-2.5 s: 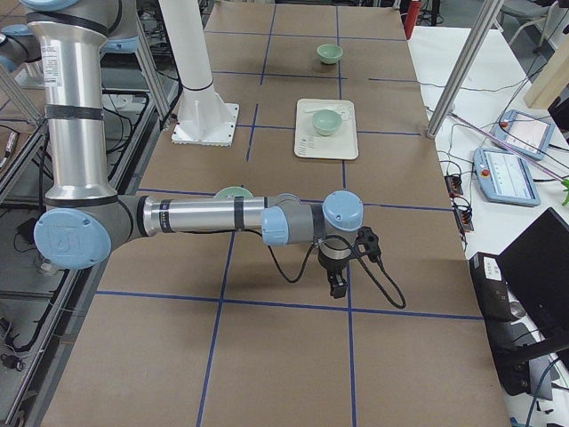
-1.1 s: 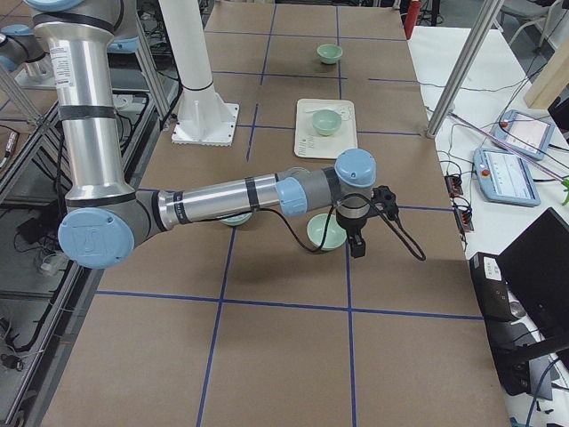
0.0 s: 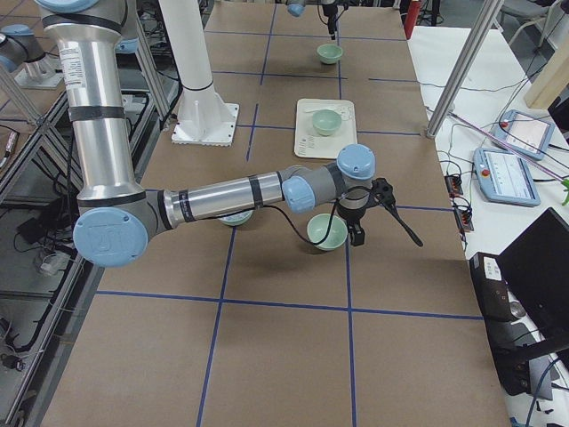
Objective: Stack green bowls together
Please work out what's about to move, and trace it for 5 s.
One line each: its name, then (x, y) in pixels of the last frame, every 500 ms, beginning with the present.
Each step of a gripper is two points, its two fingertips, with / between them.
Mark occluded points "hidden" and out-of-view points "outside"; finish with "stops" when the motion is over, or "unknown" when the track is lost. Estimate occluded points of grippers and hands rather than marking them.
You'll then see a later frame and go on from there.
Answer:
light green bowl: (329, 54) (329, 54) (333, 54) (338, 54) (339, 81) (337, 102) (333, 109) (328, 116) stops
robot's left gripper: (331, 36)/(329, 44) (327, 48)/(326, 54) (327, 52)/(327, 52) (336, 50)/(336, 51) (342, 73)/(342, 74) (329, 101)/(329, 102) (325, 111)/(325, 111) (323, 113)/(323, 113) (326, 111)/(326, 112) (337, 78)/(337, 85) (348, 21)/(342, 30)

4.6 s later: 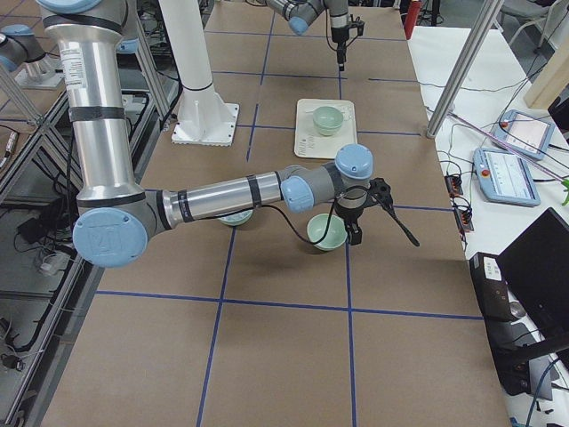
light green bowl: (326, 232) (326, 232) (326, 232) (327, 232) (327, 230) (331, 217) (333, 173) (331, 128) (328, 109) (326, 116) (327, 117)
robot's left gripper: (340, 69)/(338, 77) (347, 13)/(342, 22) outside outside stops
robot's right gripper: (343, 215)/(352, 241) (340, 214)/(348, 240) (337, 213)/(345, 238) (336, 221)/(343, 245) (332, 237)/(337, 254) (334, 234)/(334, 235) (343, 170)/(343, 171) (334, 121)/(334, 121) (328, 120)/(328, 121) (326, 124)/(326, 125) (324, 126)/(324, 126)

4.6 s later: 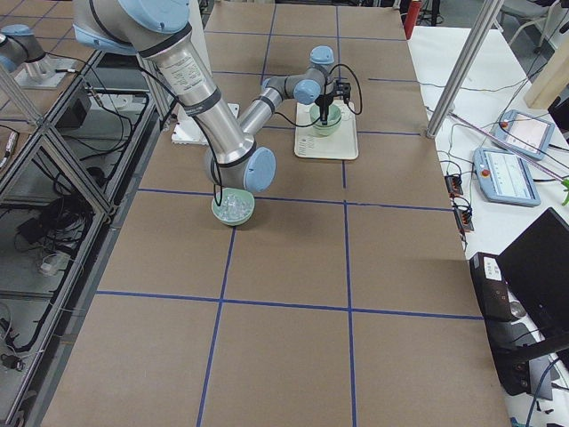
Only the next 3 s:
robot's right gripper: (325, 124)/(325, 125) (325, 126)/(325, 127) (327, 124)/(327, 129) (344, 119)/(344, 136) (366, 164)/(375, 185) (340, 250)/(352, 278) (324, 267)/(330, 298)

